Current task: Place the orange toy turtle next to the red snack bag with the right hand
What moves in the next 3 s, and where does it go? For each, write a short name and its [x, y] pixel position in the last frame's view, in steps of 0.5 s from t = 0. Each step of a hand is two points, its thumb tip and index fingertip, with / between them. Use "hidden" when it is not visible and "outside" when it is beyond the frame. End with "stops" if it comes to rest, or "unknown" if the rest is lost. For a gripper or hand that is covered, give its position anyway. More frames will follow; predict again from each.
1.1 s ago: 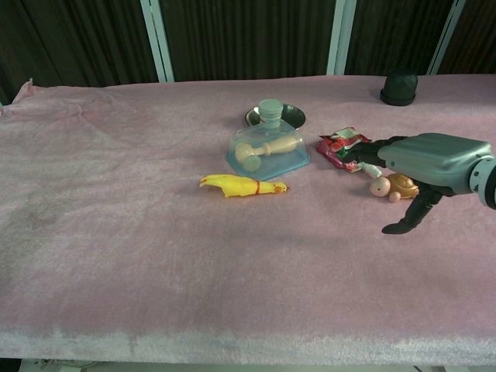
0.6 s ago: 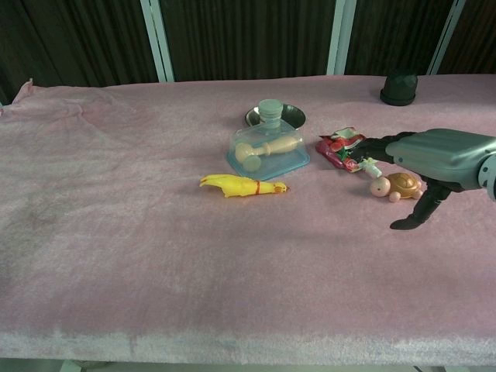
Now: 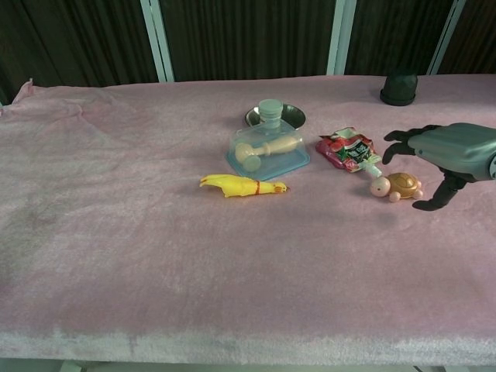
five-fingered robot hand: [413, 205]/[384, 163] [398, 198]/[386, 177] [397, 195]/[394, 180] [401, 196]/[396, 178] [410, 207]/[372, 137] [419, 200]/[376, 109] outside

